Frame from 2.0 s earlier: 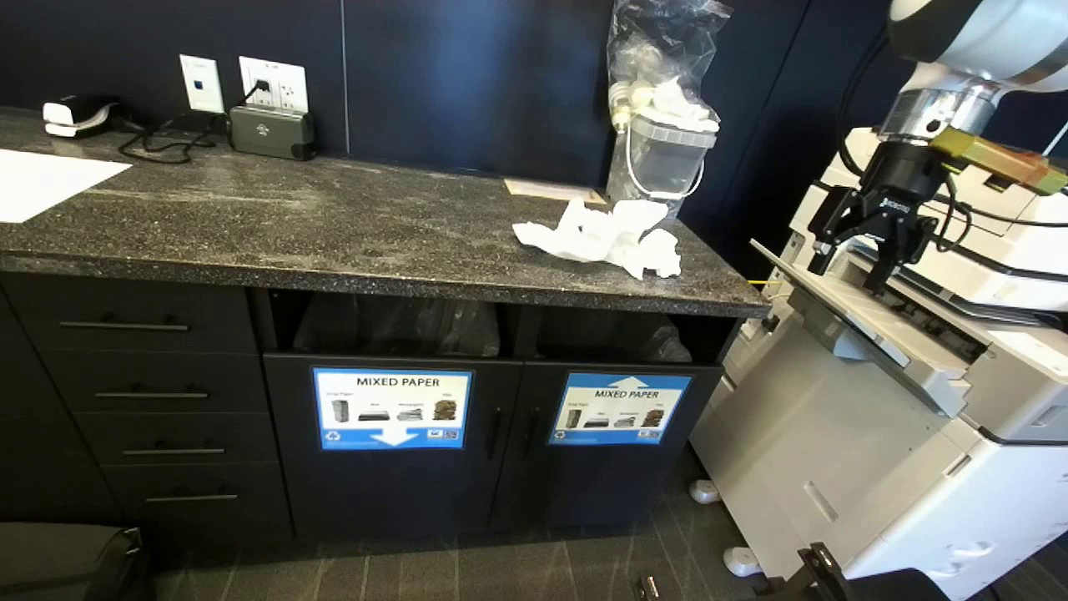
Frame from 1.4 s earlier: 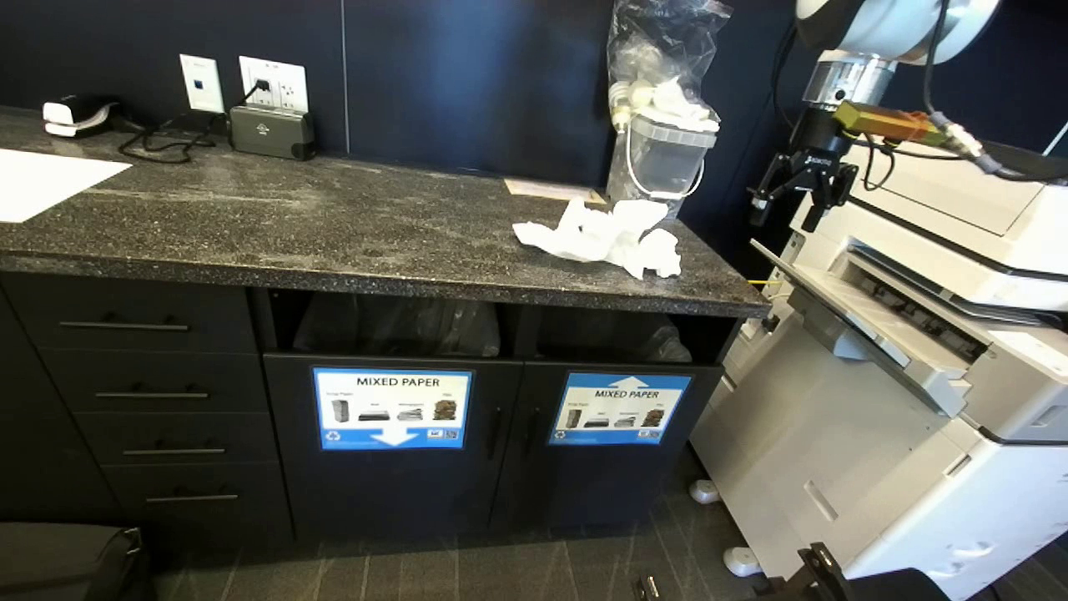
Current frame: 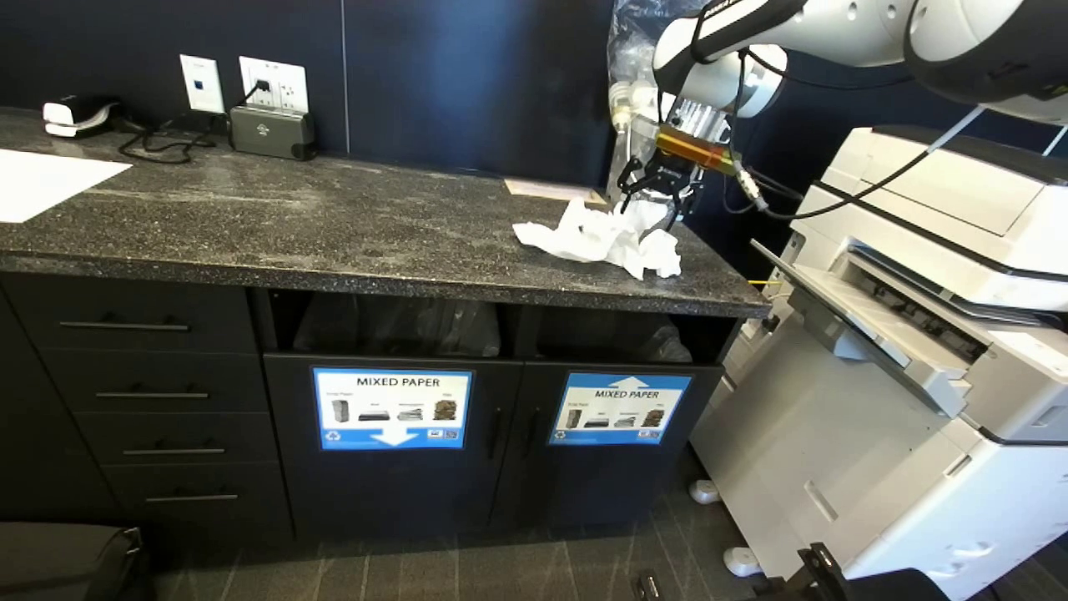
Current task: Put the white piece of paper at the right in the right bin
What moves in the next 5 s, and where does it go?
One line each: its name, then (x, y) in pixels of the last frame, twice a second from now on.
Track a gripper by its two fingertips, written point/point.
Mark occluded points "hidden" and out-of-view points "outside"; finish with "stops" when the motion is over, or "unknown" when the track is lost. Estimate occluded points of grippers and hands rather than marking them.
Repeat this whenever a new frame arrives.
small crumpled white paper: (659, 254) (659, 254) (659, 254) (659, 254) (664, 255) (668, 257) (670, 261) (672, 266) (673, 280) (657, 315) (630, 369)
gripper: (667, 229)/(626, 214) (676, 229)/(632, 216) (684, 237)/(641, 224) (686, 249)/(643, 236) (683, 255)/(645, 243) (673, 256)/(658, 252) (670, 258)/(666, 257) (672, 265)/(669, 264) (677, 280)/(673, 279) (662, 318)/(658, 317) (625, 361)/(621, 361)

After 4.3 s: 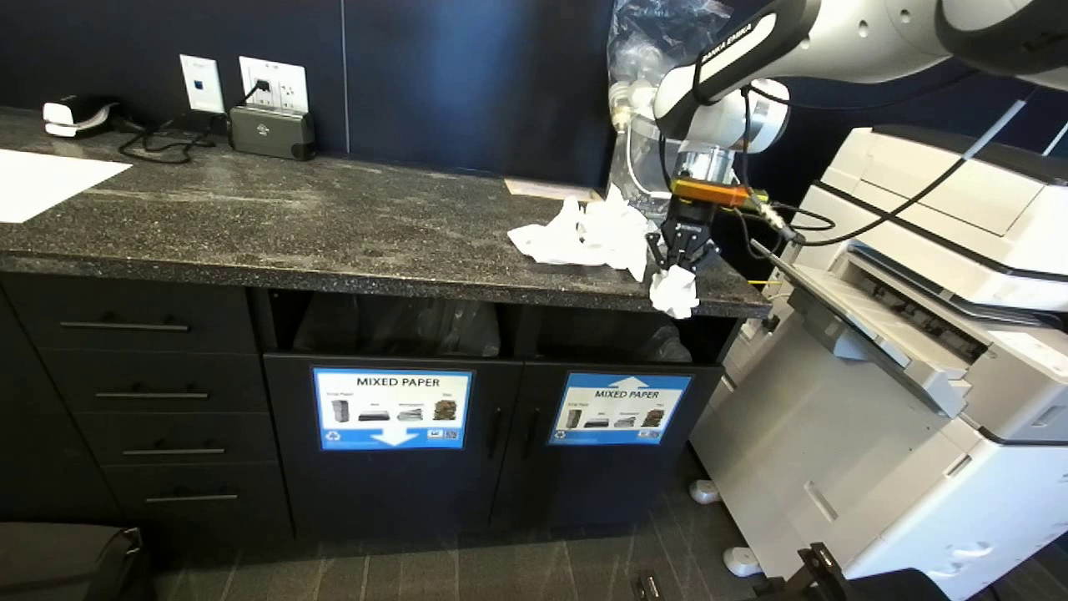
small crumpled white paper: (674, 290) (638, 343) (628, 398) (644, 432) (656, 426) (644, 408) (643, 396) (643, 378) (644, 359) (643, 343) (638, 329)
gripper: (674, 292)/(670, 291) (639, 344)/(635, 343) (623, 388)/(618, 387) (642, 435)/(637, 435) (657, 418)/(653, 418) (649, 405)/(645, 405) (646, 408)/(642, 408) (651, 387)/(647, 387) (646, 360)/(643, 360) (646, 355)/(643, 356) (643, 334)/(640, 335)

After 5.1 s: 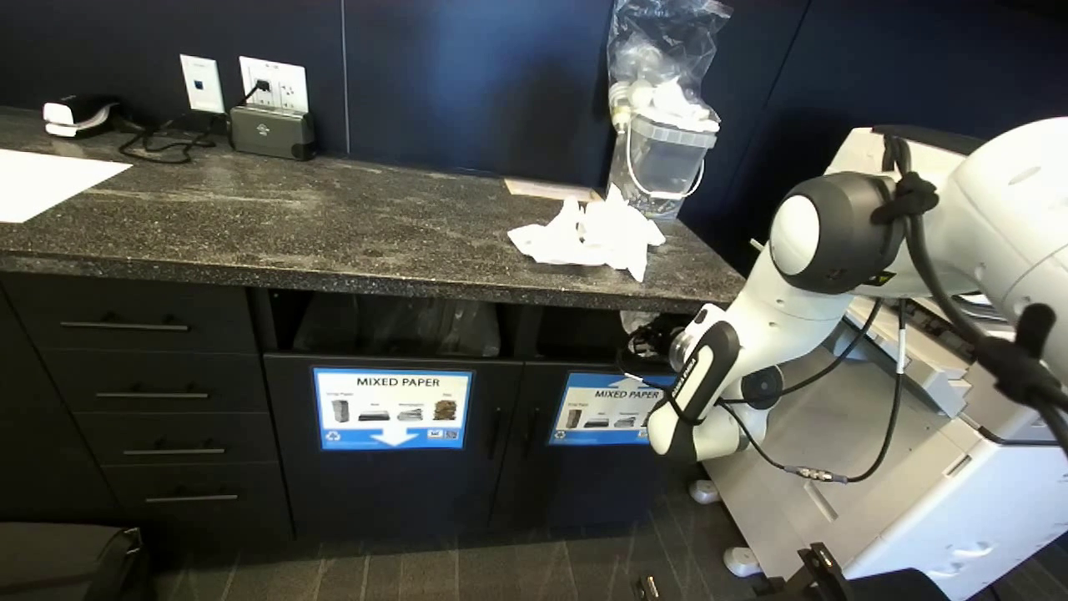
small crumpled white paper: (637, 327) (628, 326) (616, 327) hidden hidden hidden hidden hidden hidden hidden hidden
gripper: (642, 329)/(639, 330) (632, 327)/(629, 328) (630, 331)/(617, 334) (641, 330)/(610, 337) (642, 333)/(608, 341) (645, 326)/(610, 336) (648, 336)/(612, 345) (672, 357)/(633, 366) (723, 357)/(680, 369) (787, 358)/(742, 371) (863, 385)/(816, 397)

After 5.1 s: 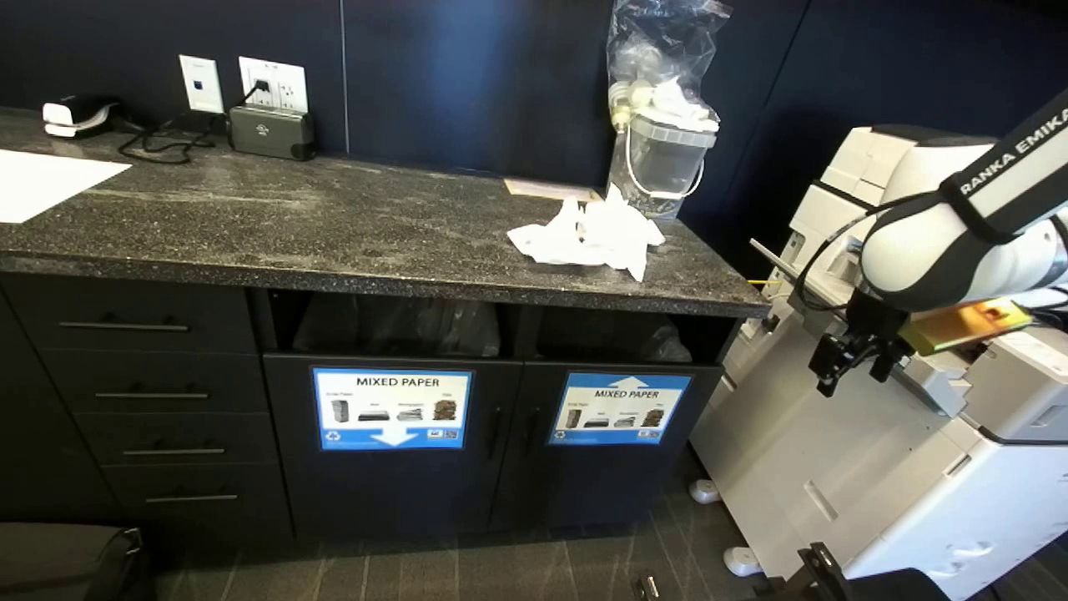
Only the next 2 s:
gripper: (874, 375)/(826, 390) (889, 297)/(831, 320) (885, 195)/(815, 214) (848, 181)/(779, 186) unknown

